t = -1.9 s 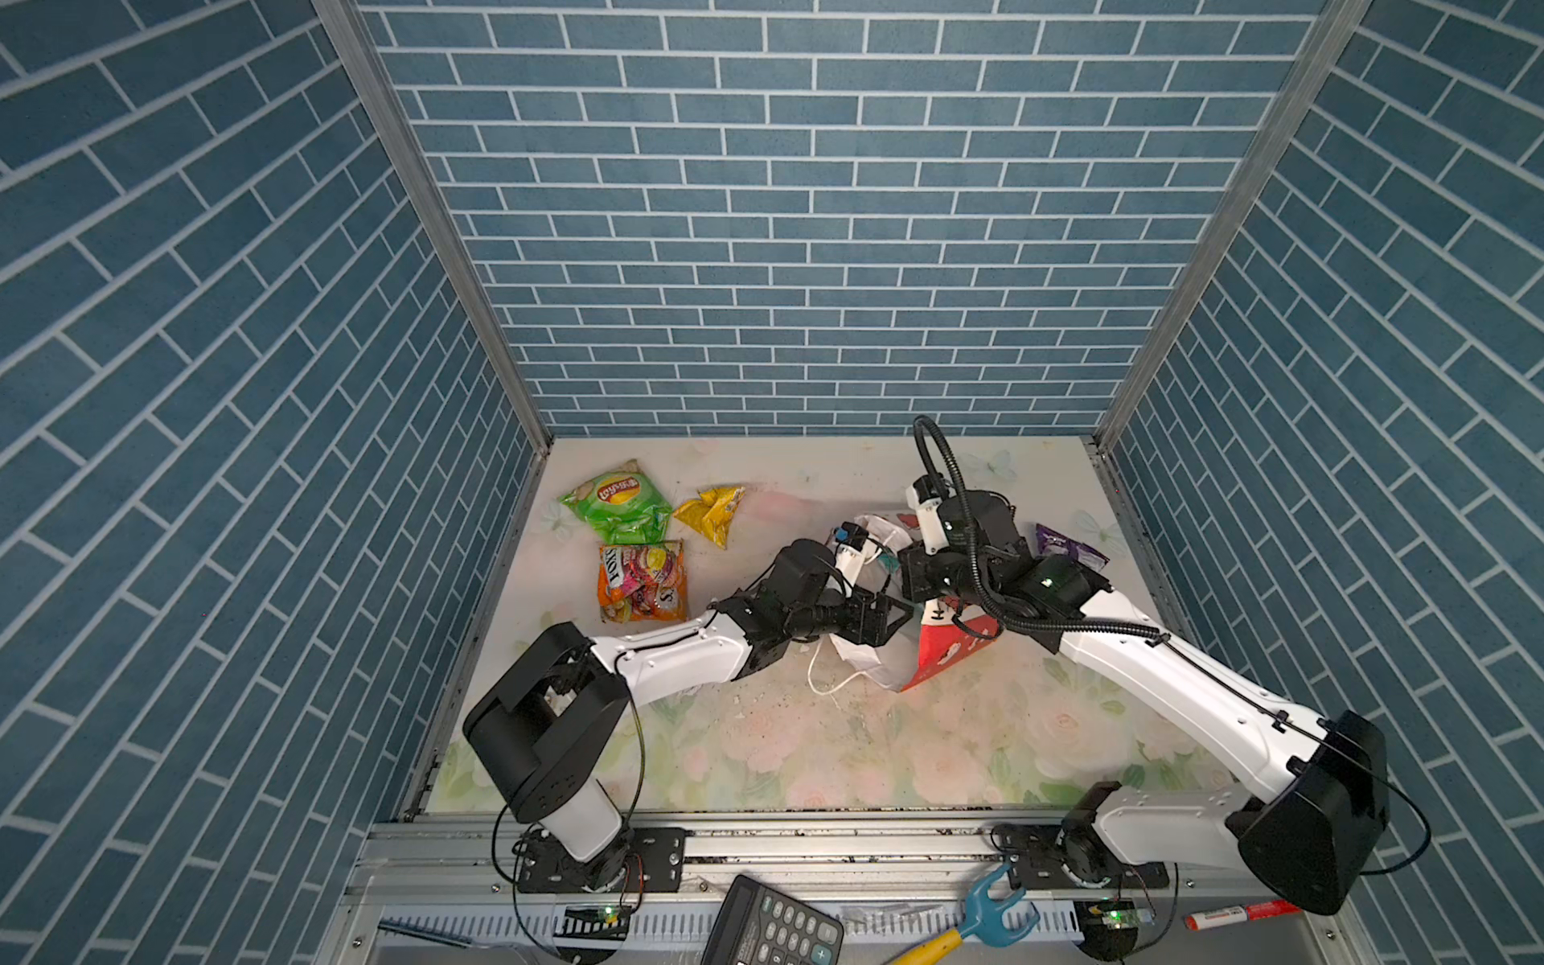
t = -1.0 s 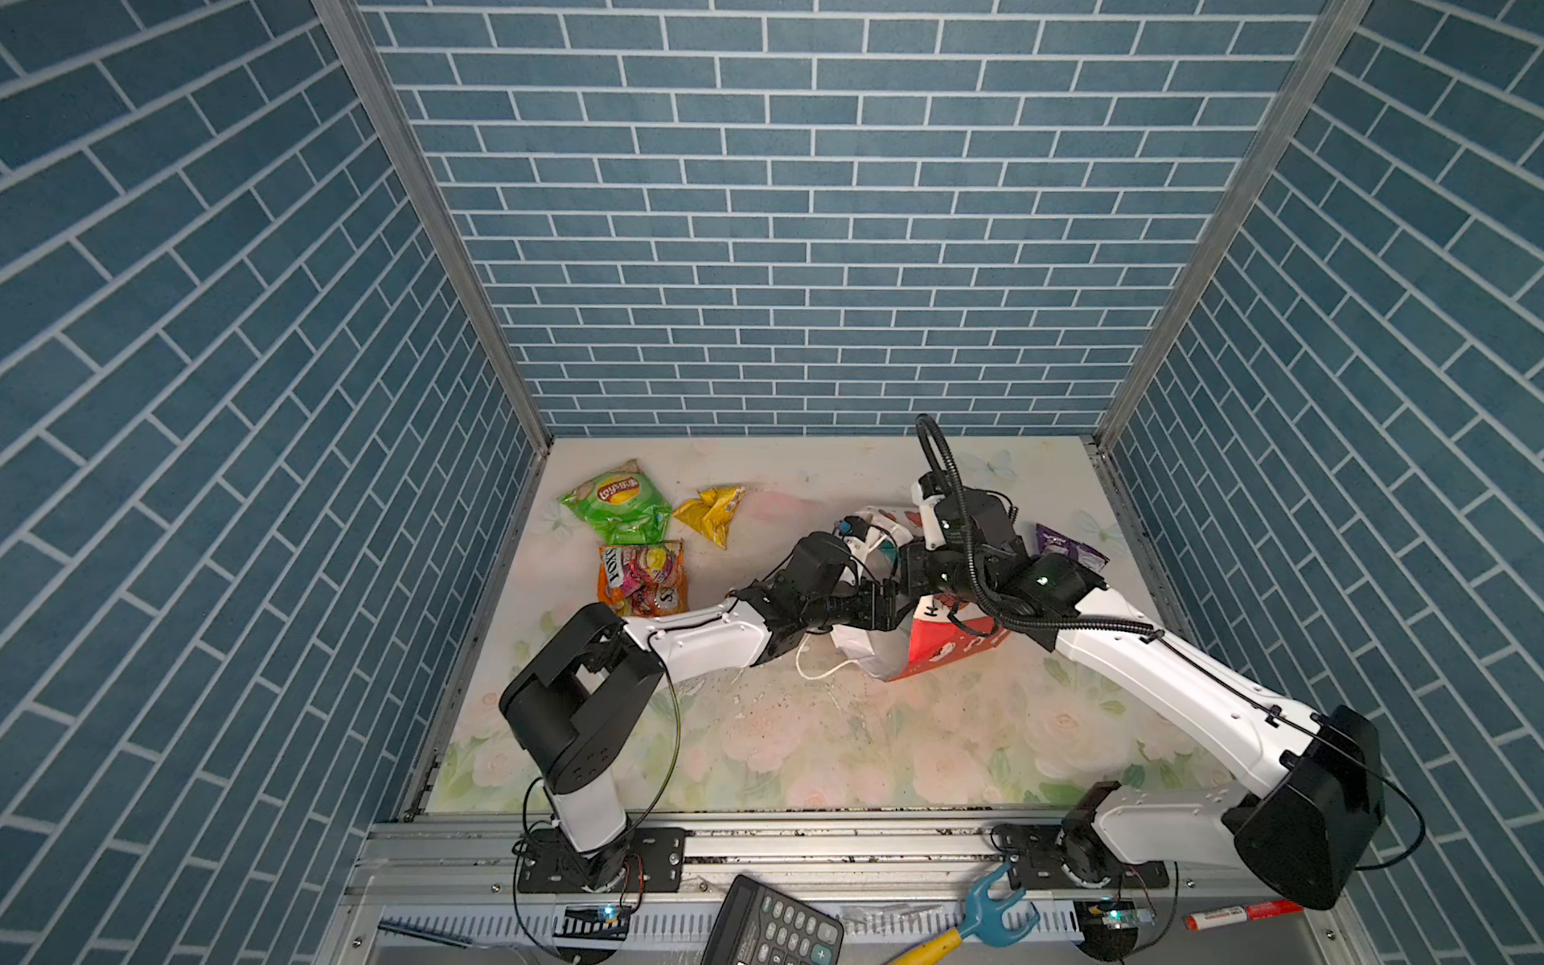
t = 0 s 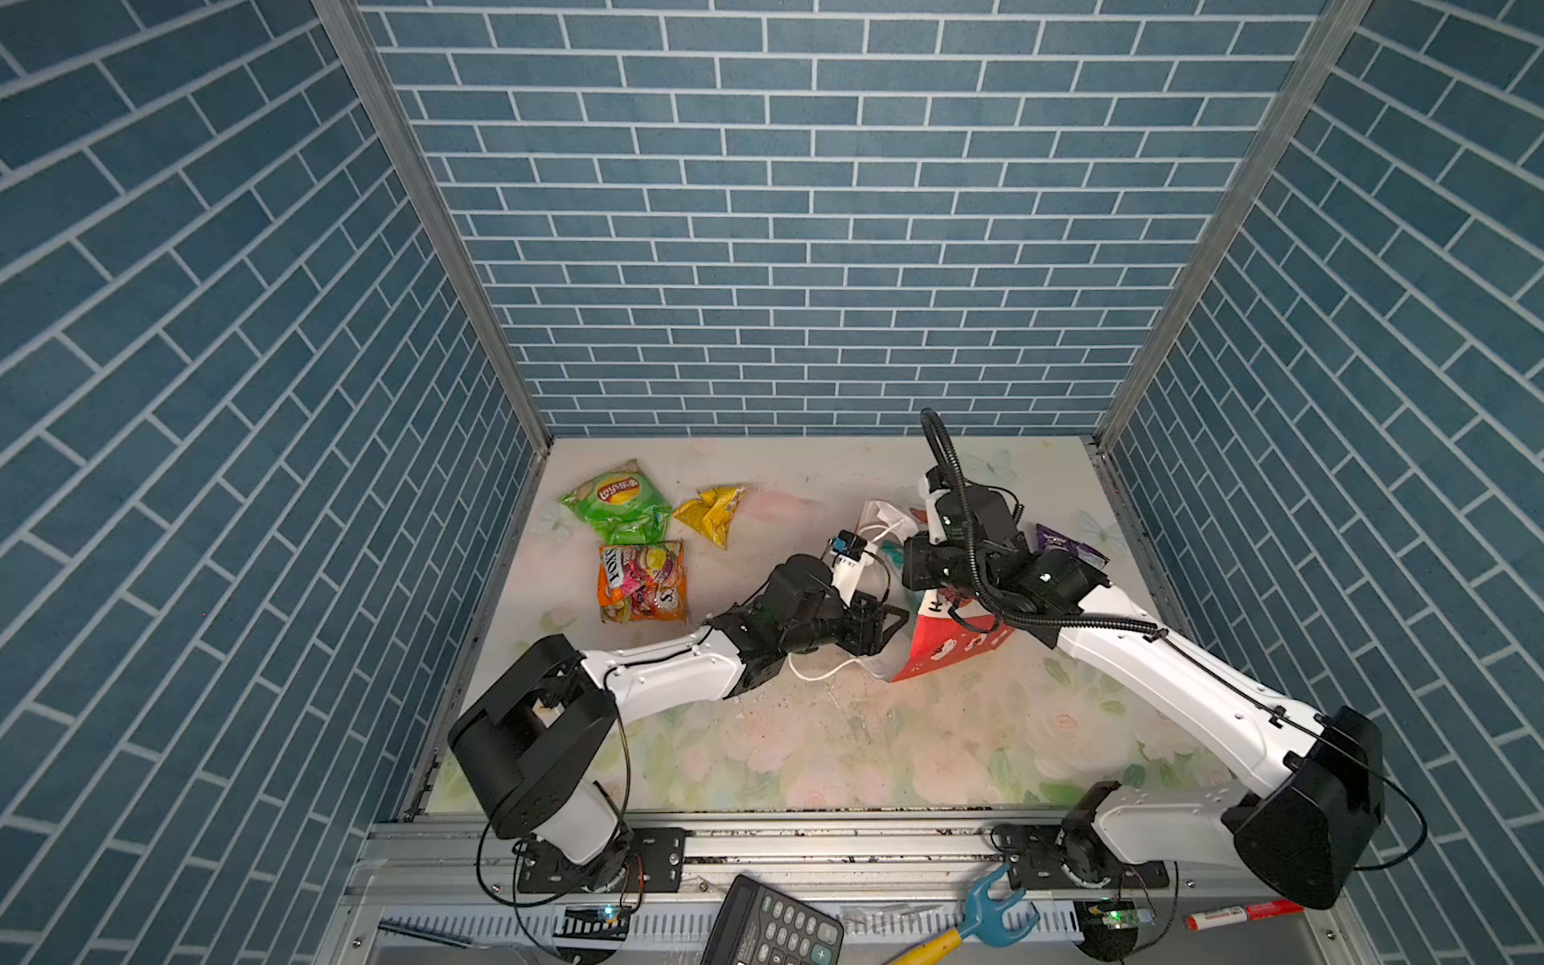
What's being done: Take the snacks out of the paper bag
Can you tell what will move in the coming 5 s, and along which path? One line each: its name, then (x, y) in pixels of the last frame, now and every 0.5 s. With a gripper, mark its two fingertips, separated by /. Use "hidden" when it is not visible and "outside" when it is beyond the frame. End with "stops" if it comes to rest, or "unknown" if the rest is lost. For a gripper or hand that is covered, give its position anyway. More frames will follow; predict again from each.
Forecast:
robot's left gripper: (879, 603)/(908, 617) (891, 613)/(921, 628) (894, 599)/(932, 608) (891, 590)/(931, 591) (899, 592)/(937, 590) (906, 591)/(942, 588) (914, 590)/(933, 588) (920, 589)/(921, 589) (918, 589)/(919, 589) (908, 585)/(909, 585) (889, 579)/(890, 579)

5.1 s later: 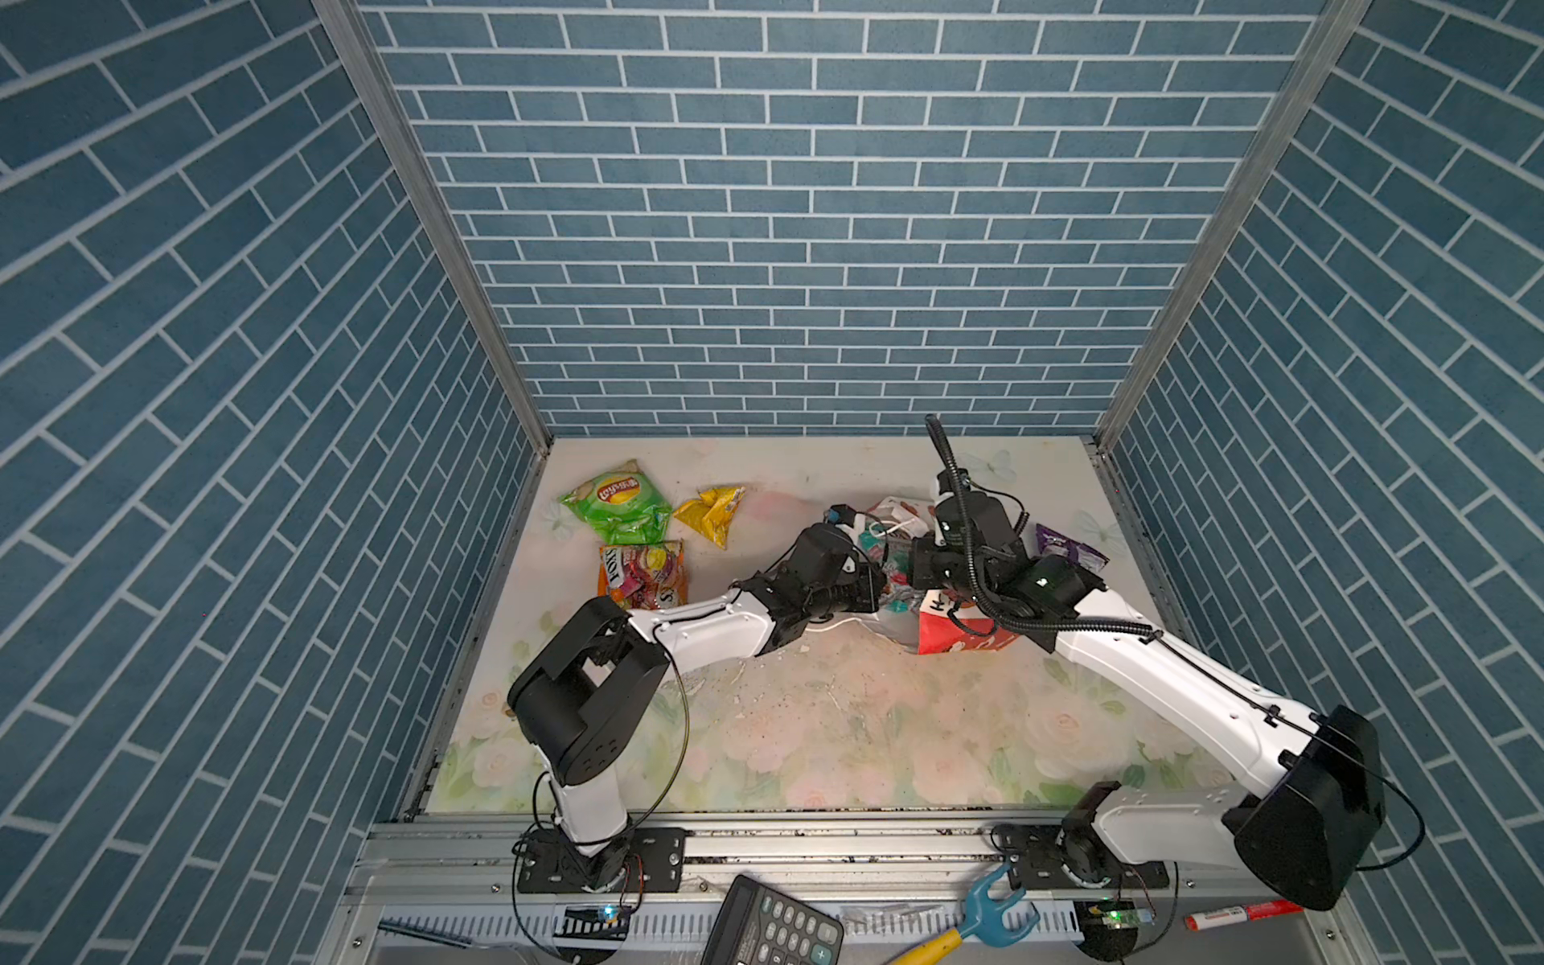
teal candy packet: (900, 579) (883, 579) (879, 583) (879, 592) (883, 604) (887, 606) (893, 606) (893, 603) (888, 603) (858, 594) (823, 582)
robot's left gripper: (884, 578)/(884, 578) (857, 579)/(858, 579) (848, 587)/(848, 587) (838, 589)/(854, 586) (845, 584)/(860, 581) (852, 585)/(869, 581) (859, 596)/(881, 591) (877, 588)/(881, 587) (871, 582)/(874, 581) (843, 571)/(847, 571) (814, 563)/(818, 563)

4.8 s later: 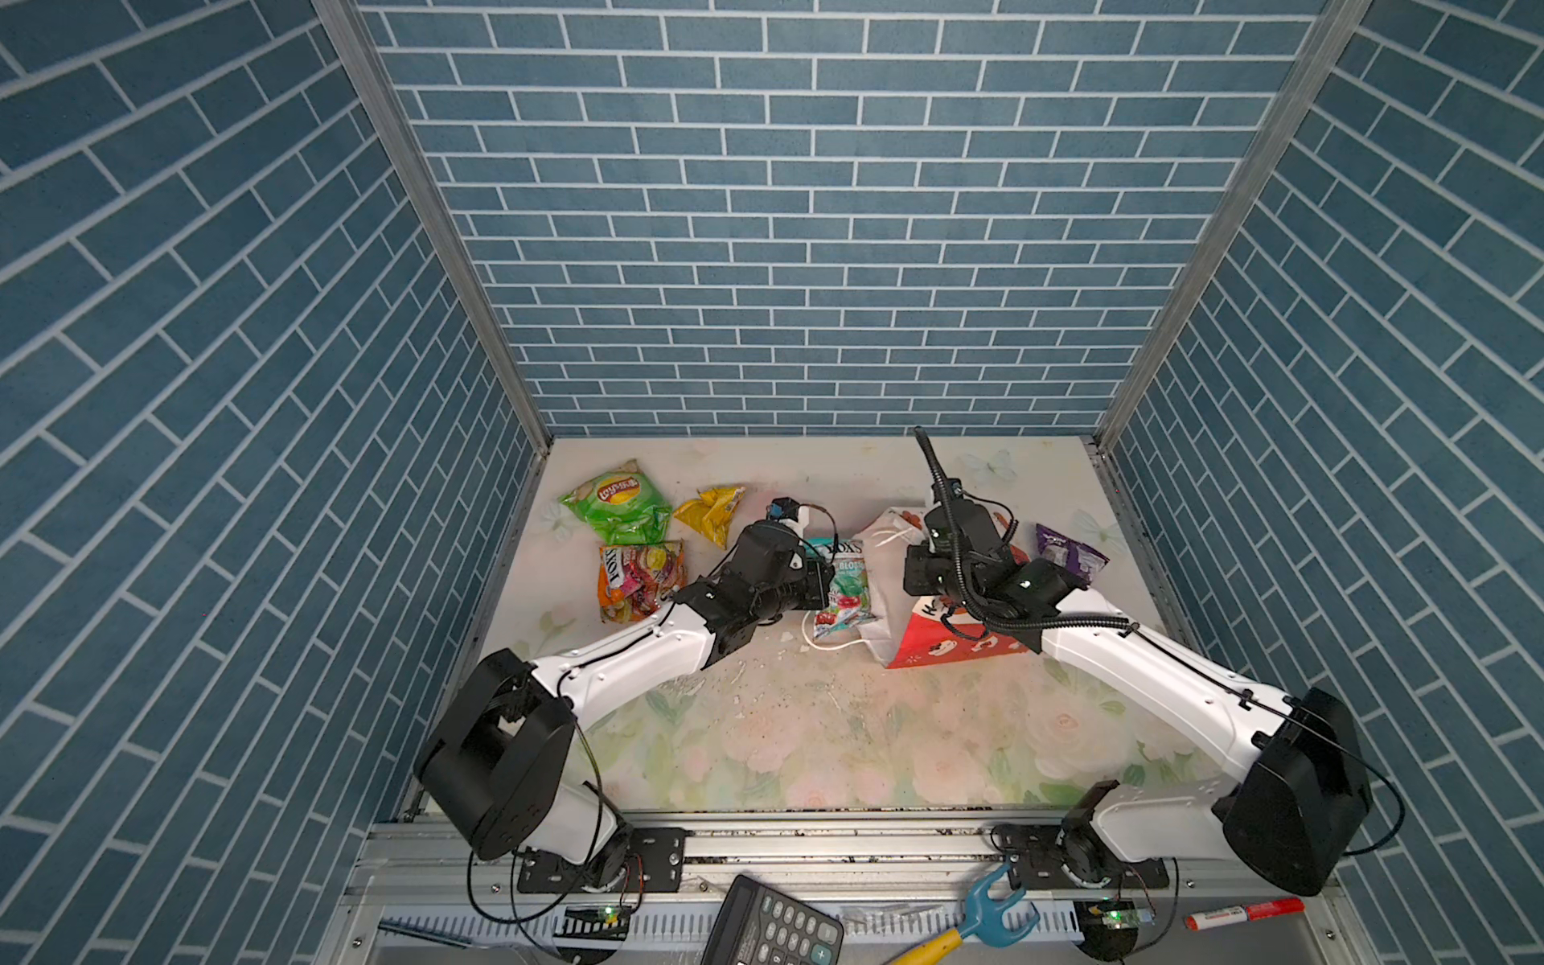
teal candy packet: (842, 591) (795, 569) (739, 558) (682, 567) (666, 567) (705, 549) stops
yellow snack packet: (712, 511) (712, 511) (712, 511) (712, 511) (712, 511) (746, 492) stops
robot's left gripper: (829, 570)/(833, 570) (783, 549)/(787, 549) (731, 537)/(735, 535) (661, 544)/(665, 542) (662, 527)/(665, 525) (647, 503)/(677, 492) (650, 531)/(705, 521) (659, 541)/(714, 531) (741, 567)/(791, 572) (819, 596)/(858, 610) (843, 619)/(870, 632)

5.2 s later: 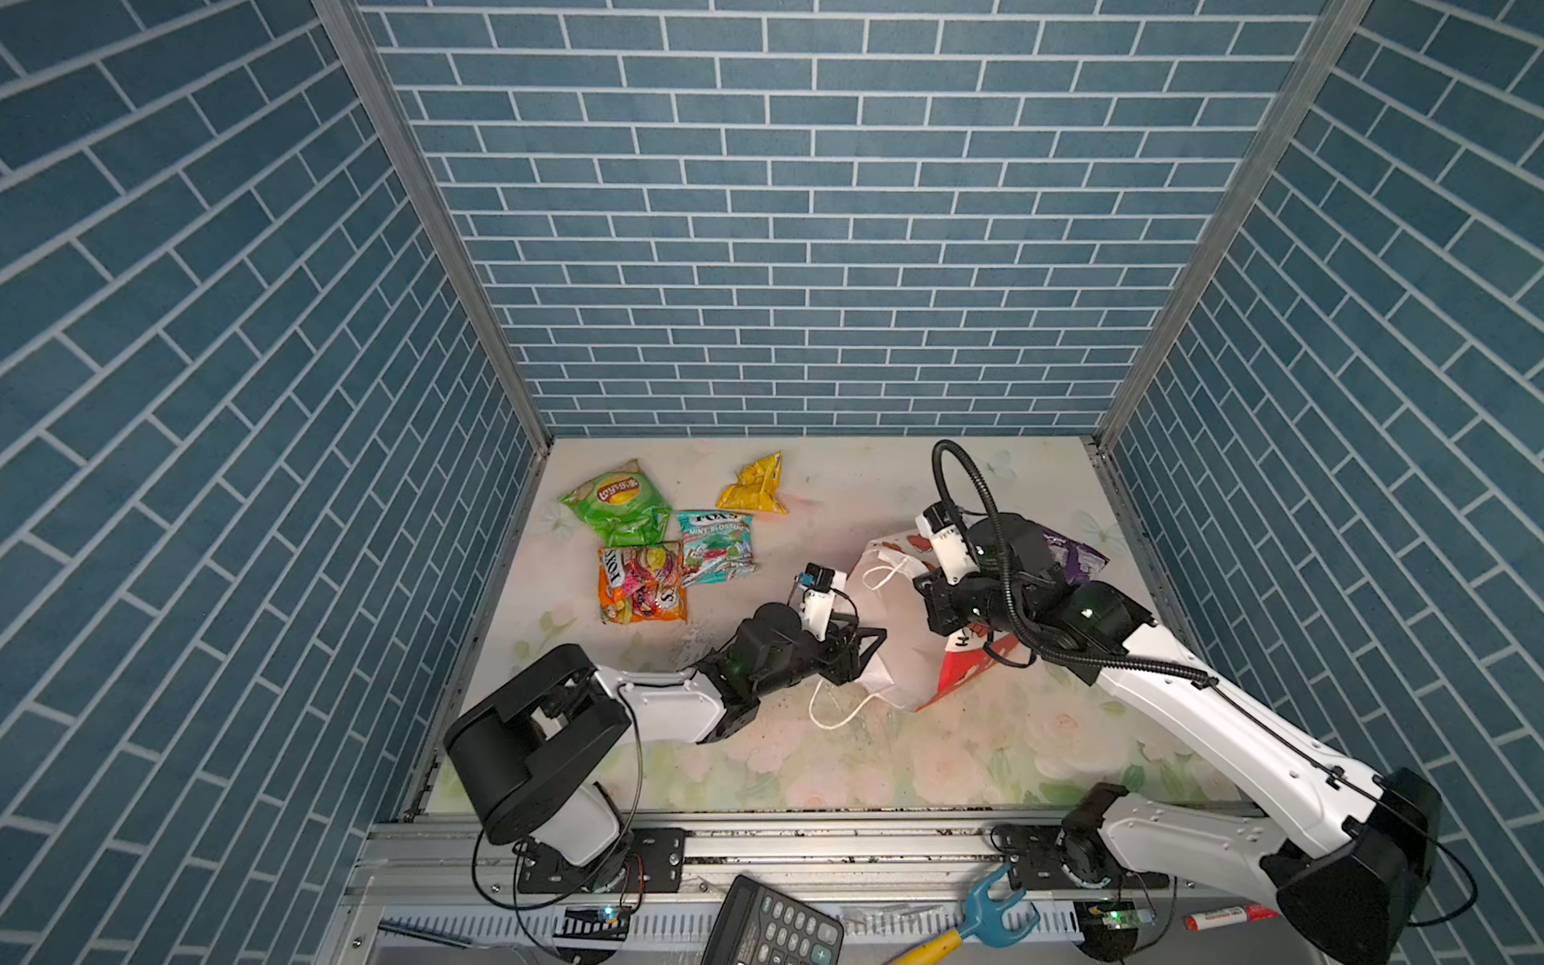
robot's left gripper: (861, 622)/(886, 636) (891, 638)/(913, 653) (913, 614)/(937, 633) (919, 621)/(943, 641) (922, 623)/(943, 641) (927, 637)/(947, 655) (942, 639)/(966, 662) (934, 613)/(976, 644) (934, 596)/(980, 622) (950, 591)/(978, 603) (956, 593)/(957, 594)

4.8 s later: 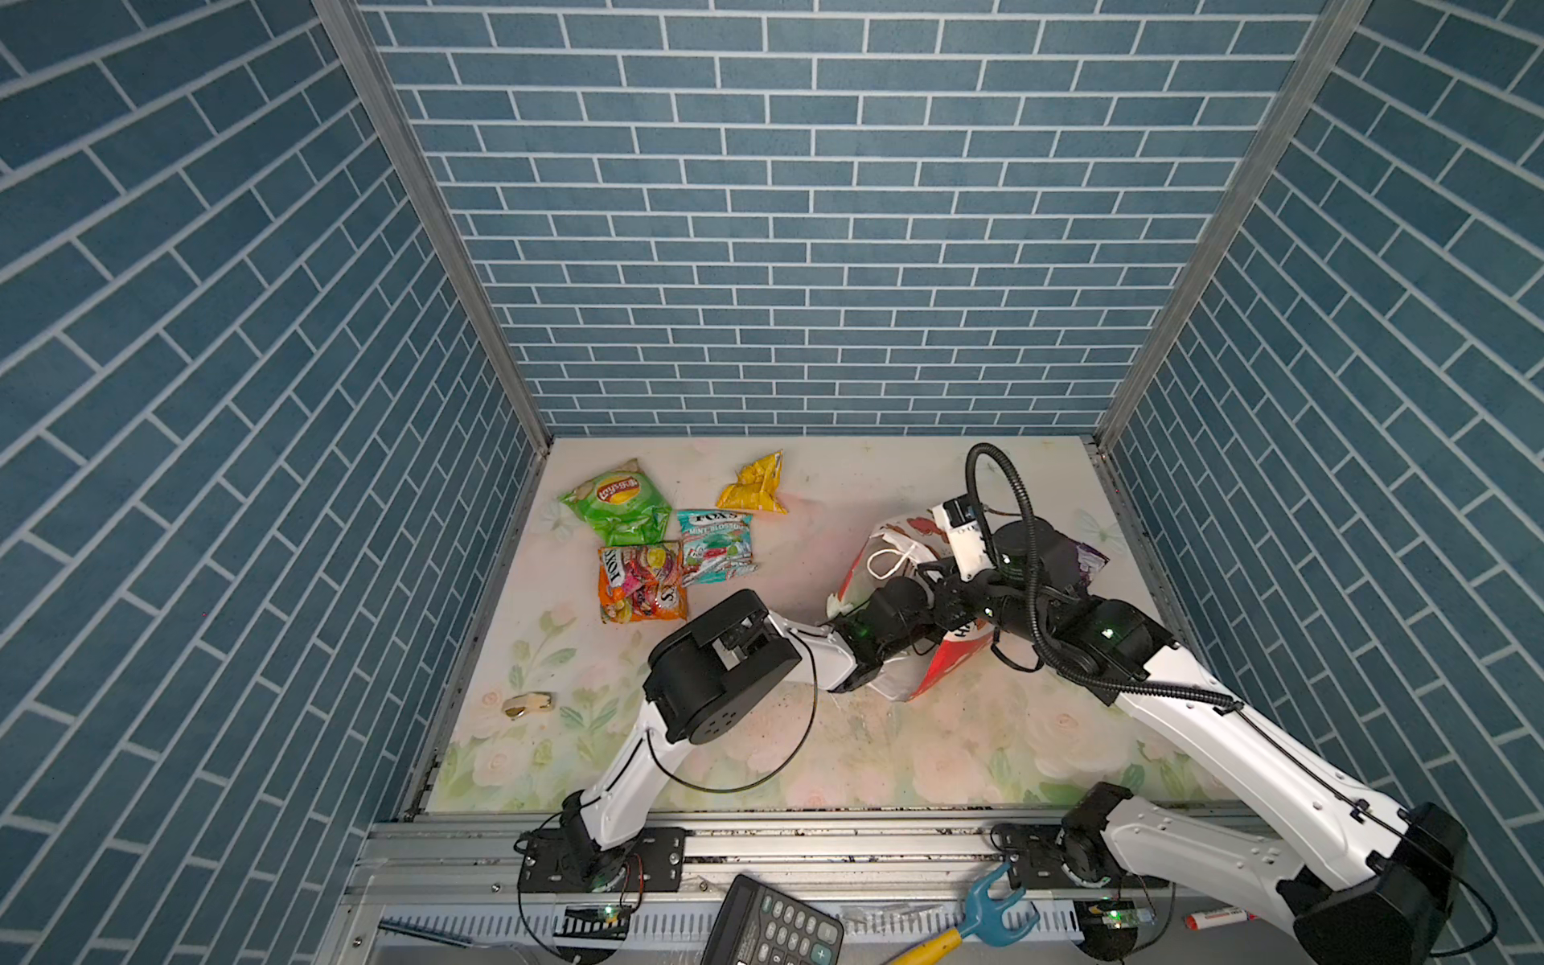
robot's left gripper: (956, 590)/(964, 594) (949, 596)/(950, 596) (938, 593)/(939, 593) (932, 588)/(932, 589) (921, 572)/(922, 572) (907, 569)/(909, 570) (926, 598)/(949, 619) (936, 621)/(960, 645) (928, 627)/(953, 650) (951, 619)/(978, 646) (965, 619)/(1005, 657)

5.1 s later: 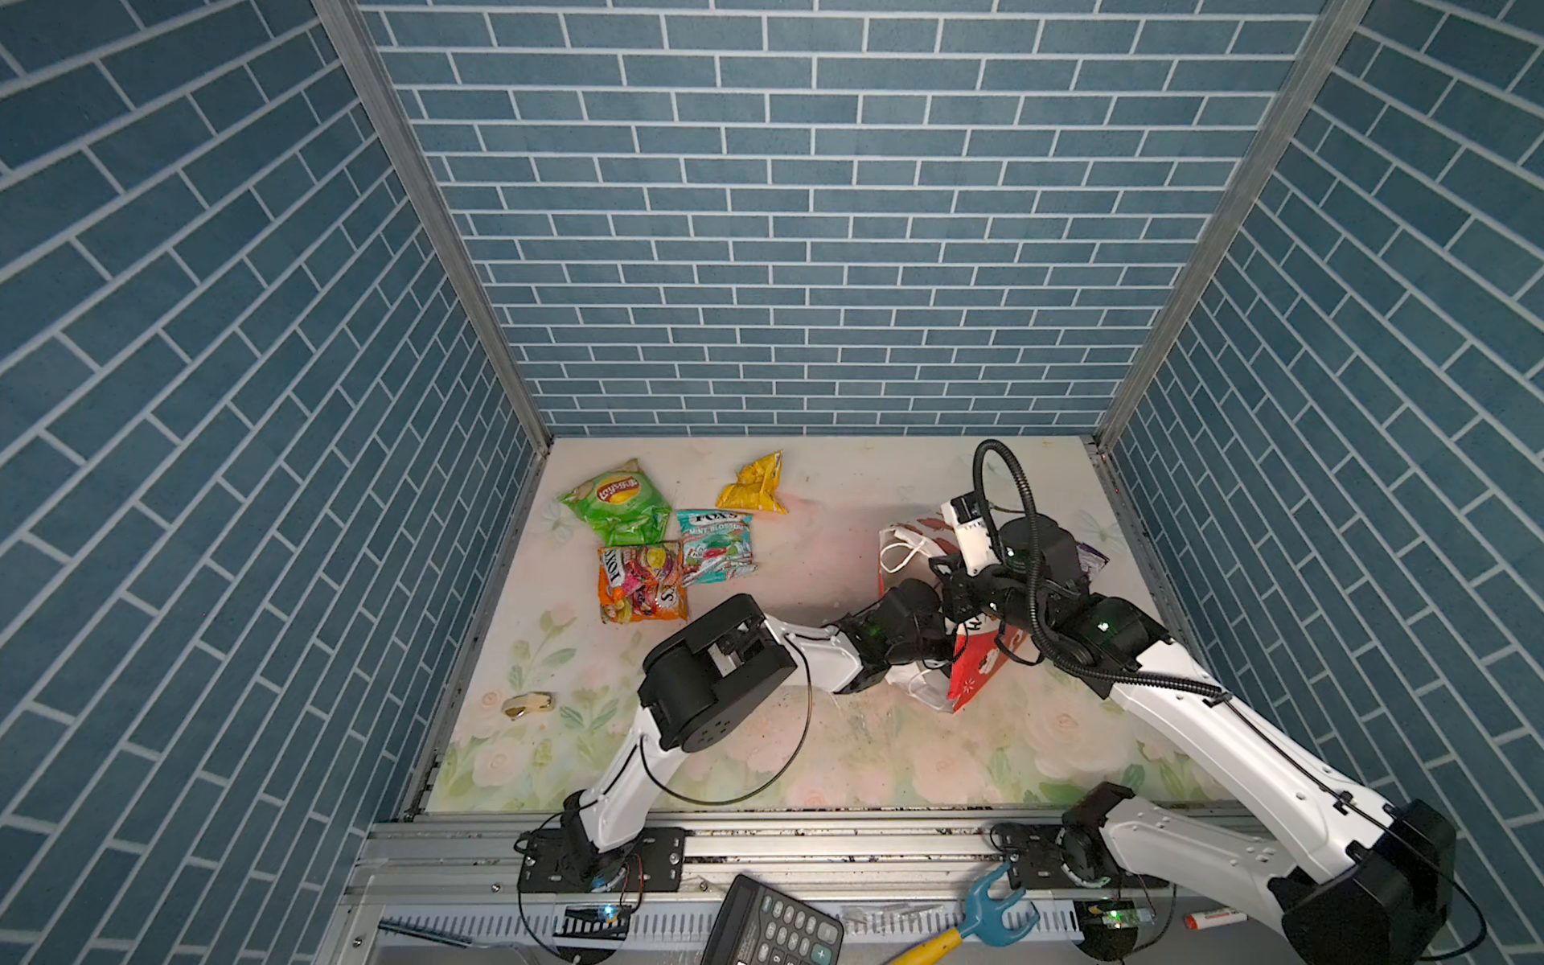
red and white paper bag: (948, 608) (950, 603) (938, 596) (932, 600) (933, 605) (925, 602) (917, 591) (907, 579) (896, 569) (896, 590) (900, 616)
orange snack packet: hidden hidden hidden hidden hidden (917, 581) (912, 570) (899, 552) (886, 537) (876, 531) (868, 526)
robot's left gripper: (970, 618)/(1010, 655) (965, 602)/(1014, 628) (965, 608)/(980, 615) (953, 610)/(953, 611) (940, 601)/(941, 601) (913, 607)/(913, 607) (901, 588)/(902, 589) (885, 578)/(886, 578) (886, 556)/(887, 556) stops
robot's right gripper: (928, 564)/(929, 563) (935, 554)/(936, 553) (933, 559)/(934, 558) (928, 563)/(929, 562) (933, 566)/(935, 566) (923, 555)/(924, 555) (924, 538)/(926, 538) (916, 529)/(917, 529) stops

